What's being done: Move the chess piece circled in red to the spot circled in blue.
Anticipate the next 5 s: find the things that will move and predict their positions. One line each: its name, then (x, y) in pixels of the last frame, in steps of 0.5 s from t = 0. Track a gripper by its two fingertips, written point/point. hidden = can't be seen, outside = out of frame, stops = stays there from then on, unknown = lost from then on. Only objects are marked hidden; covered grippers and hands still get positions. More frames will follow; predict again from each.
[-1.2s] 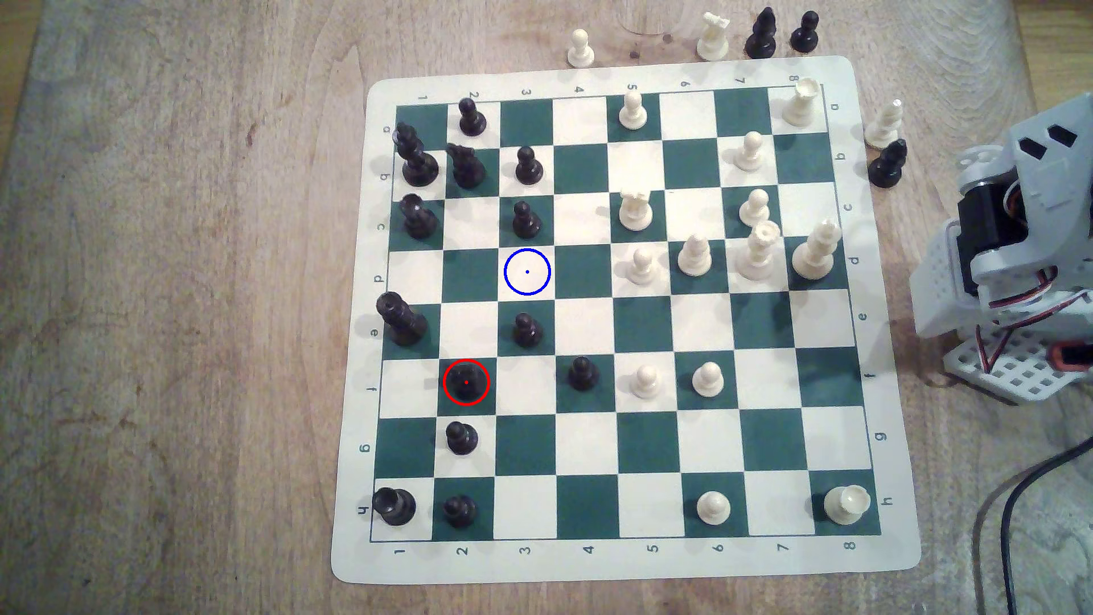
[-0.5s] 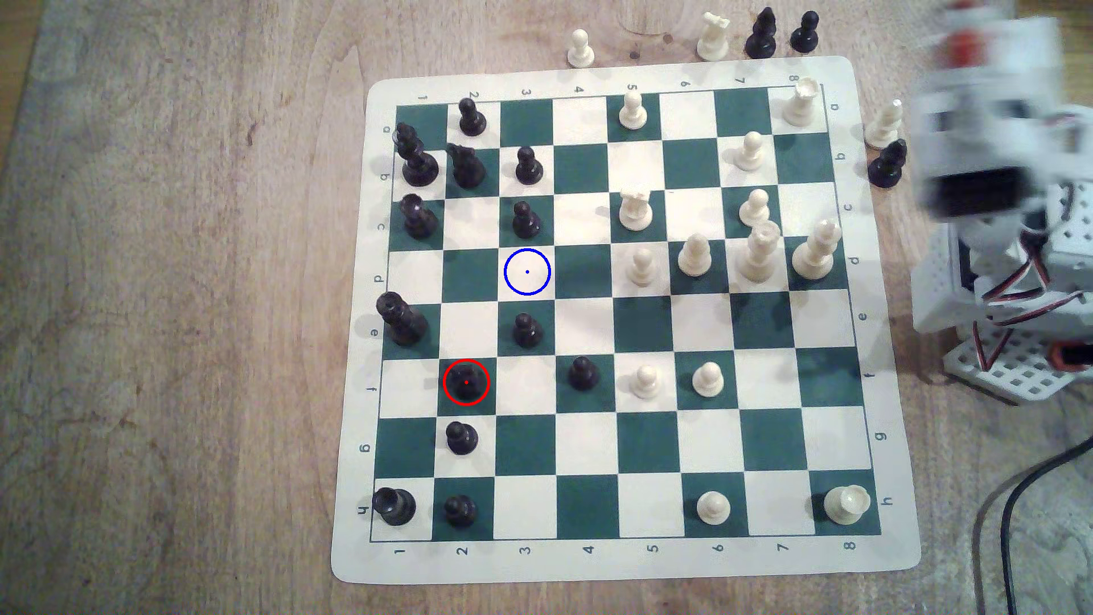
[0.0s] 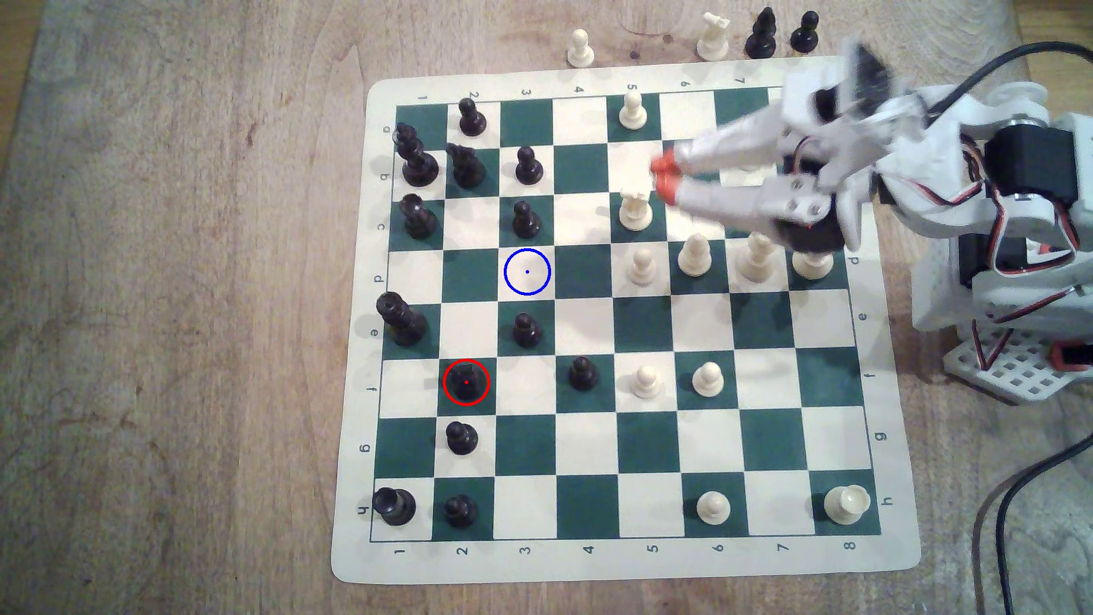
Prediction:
black chess piece: (466, 381) (466, 381) (466, 381) (466, 381) (466, 381) (466, 381) (465, 378) (456, 366) (482, 313) (509, 257) (522, 264)
gripper: (655, 179)/(655, 183) (586, 294)/(588, 316) (534, 344)/(538, 366) (485, 350)/(488, 375) (472, 374)/(476, 402) (464, 371)/(468, 396) (450, 388)/(453, 407) (449, 383)/(449, 388) (457, 303)/(457, 308) (504, 235)/(504, 240) (505, 259)/(505, 264)

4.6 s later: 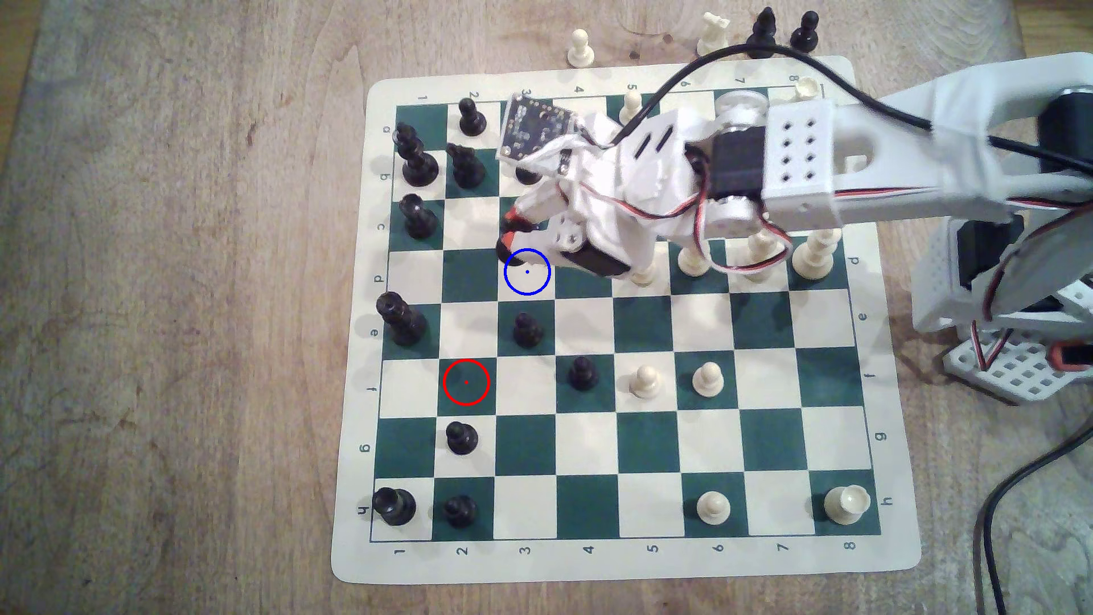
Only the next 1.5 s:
black chess piece: (514, 246) (524, 268) stops
gripper: (501, 235)/(500, 240) (507, 261)/(507, 266) (511, 254)/(510, 258) (505, 260)/(504, 265)

